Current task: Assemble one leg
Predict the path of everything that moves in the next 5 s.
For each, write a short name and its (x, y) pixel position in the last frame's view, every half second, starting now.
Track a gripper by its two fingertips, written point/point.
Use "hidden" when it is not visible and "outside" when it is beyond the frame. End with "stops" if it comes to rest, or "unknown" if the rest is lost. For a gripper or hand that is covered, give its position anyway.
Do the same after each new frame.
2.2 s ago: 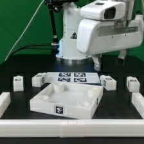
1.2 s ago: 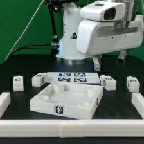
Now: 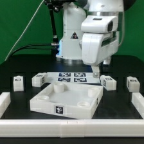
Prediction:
white square tabletop: (69, 98) (69, 98) (69, 98) (69, 98) (69, 98) (70, 96) (72, 98) (75, 102) (79, 106) (88, 107) (95, 107)
gripper: (97, 77)/(104, 71) (94, 82)/(99, 76) (78, 83)/(84, 77) (79, 91)/(84, 84) (80, 90)/(83, 86) (81, 88)/(82, 88) (80, 89)/(81, 88) (76, 96)/(76, 95) (79, 96)/(79, 95) (89, 97)/(89, 95) (98, 96)/(98, 95)

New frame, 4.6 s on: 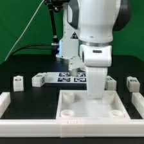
white square tabletop: (90, 107) (96, 106) (101, 107) (102, 107) (103, 107) stops
gripper: (91, 96)/(91, 95) (98, 96)/(98, 95) (100, 97)/(100, 95) (104, 96)/(103, 95) (103, 96)/(102, 95) (103, 100)/(101, 91) (104, 102)/(101, 90) (109, 86)/(107, 77) (107, 85)/(110, 76) (107, 81)/(125, 78) (124, 79)/outside

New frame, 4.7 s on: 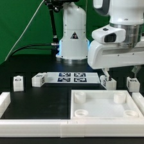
white table leg with tags: (133, 84) (133, 84) (133, 84) (133, 84) (133, 84) (133, 84) (133, 84) (133, 84) (133, 84) (133, 84) (132, 68)
gripper: (113, 80)/(133, 78) (131, 81)/outside (127, 79)/outside (125, 79)/outside (128, 80)/outside (127, 83)/outside (124, 83)/(143, 82) (122, 85)/(141, 85) (127, 85)/(137, 85) (128, 85)/(136, 85) (128, 70)/(137, 70)

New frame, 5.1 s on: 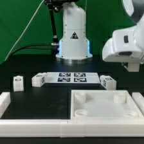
white table leg with tags: (132, 64) (136, 65) (122, 66) (113, 68) (107, 72) (110, 76) (115, 81) (122, 87) (133, 88) (134, 91) (136, 93)
gripper: (127, 65)/(136, 65) (130, 67)/(140, 67) (118, 67)/(127, 66) (108, 68)/(118, 67) (100, 72)/(111, 71) (98, 77)/(109, 76) (109, 86)/(121, 85) (115, 96)/(127, 95) (126, 89)/(138, 87) (129, 92)/(142, 91) (130, 93)/(142, 92)

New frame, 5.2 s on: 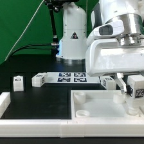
white table leg with tags: (137, 94) (135, 99) (134, 99) (135, 100) (135, 100) (135, 100) (135, 100) (135, 100) (135, 100) (135, 100) (136, 100)
gripper: (129, 93)/(141, 92) (128, 99)/(140, 97) (127, 100)/(139, 99) (120, 101)/outside (118, 87)/outside (120, 90)/outside (122, 90)/outside (120, 93)/outside (124, 93)/(141, 89) (127, 92)/(140, 90) (132, 90)/outside

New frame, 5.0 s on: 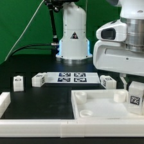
white square tabletop: (106, 106) (108, 105) stops
gripper: (132, 90)/outside (137, 89)/outside (130, 88)/outside (125, 93)/outside (125, 97)/outside (131, 95)/outside (131, 93)/outside (133, 91)/outside (133, 90)/outside (126, 91)/outside (125, 95)/outside

